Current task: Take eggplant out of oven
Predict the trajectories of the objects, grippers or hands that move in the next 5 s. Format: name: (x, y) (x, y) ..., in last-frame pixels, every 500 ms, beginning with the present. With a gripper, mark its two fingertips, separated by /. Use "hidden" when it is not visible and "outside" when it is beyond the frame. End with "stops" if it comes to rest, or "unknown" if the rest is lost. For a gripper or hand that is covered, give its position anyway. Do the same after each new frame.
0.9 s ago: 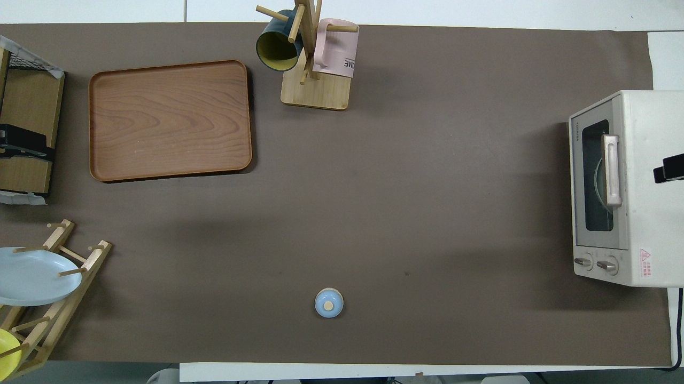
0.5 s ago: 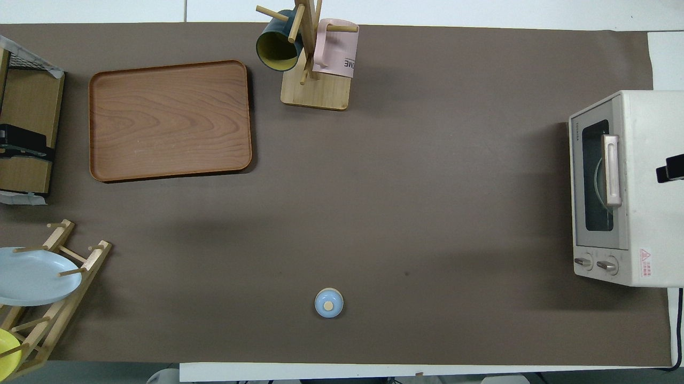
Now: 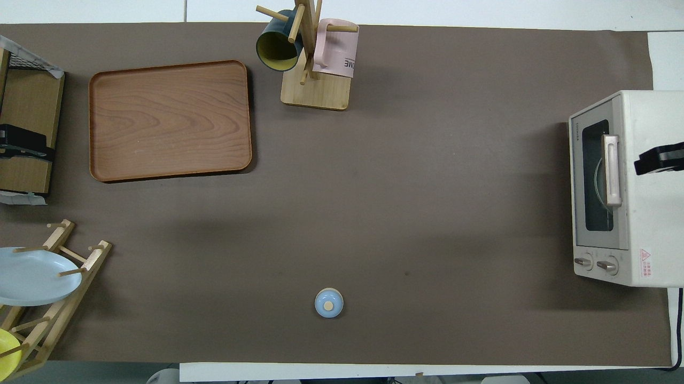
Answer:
toaster oven door: (598, 173) (598, 173) (586, 173) (563, 176) (543, 180) stops
pale green plate: (620, 185) (620, 185) hidden hidden (620, 185) (604, 185) hidden (503, 172) (402, 182) (332, 193) (326, 194)
dark purple eggplant: hidden hidden hidden hidden hidden hidden hidden (510, 169) (405, 182) (335, 193) (328, 194)
robot's left gripper: (47, 155)/outside (47, 155)/outside (47, 155)/outside (47, 155)/outside (47, 155)/outside (47, 155)/outside (47, 155)/outside (47, 155)/outside (47, 155)/outside (47, 157)/outside (150, 160)/(104, 168)
robot's right gripper: (677, 165)/(645, 169) (628, 160)/(627, 160) (615, 166)/(615, 166) (535, 159)/(534, 159) (494, 149)/(493, 149) (558, 158)/(529, 155) (564, 173)/(542, 173) (525, 165)/(523, 165) (364, 173)/(363, 173) (295, 180)/(291, 178) (415, 136)/(393, 131)

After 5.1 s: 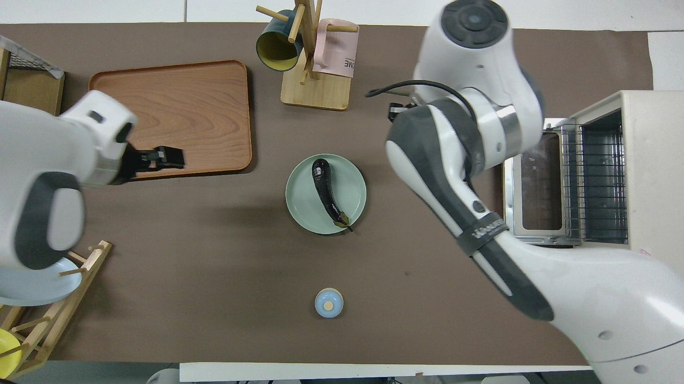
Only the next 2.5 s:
toaster oven door: (540, 181) (540, 181) (542, 180) (570, 176) (598, 173) (598, 173)
dark purple eggplant: (328, 194) (328, 194) (328, 194) (295, 174) (204, 141) (155, 127)
robot's left gripper: (176, 162)/(131, 170) (309, 188)/(272, 197) (325, 174)/(288, 182) (322, 178)/(303, 182) (160, 120)/(145, 123) (162, 110)/(144, 111)
robot's right gripper: (430, 138)/(411, 134) (478, 174)/(478, 174) (502, 179)/(502, 179) (556, 171)/(555, 171) (669, 155)/(633, 158) outside/(659, 167)

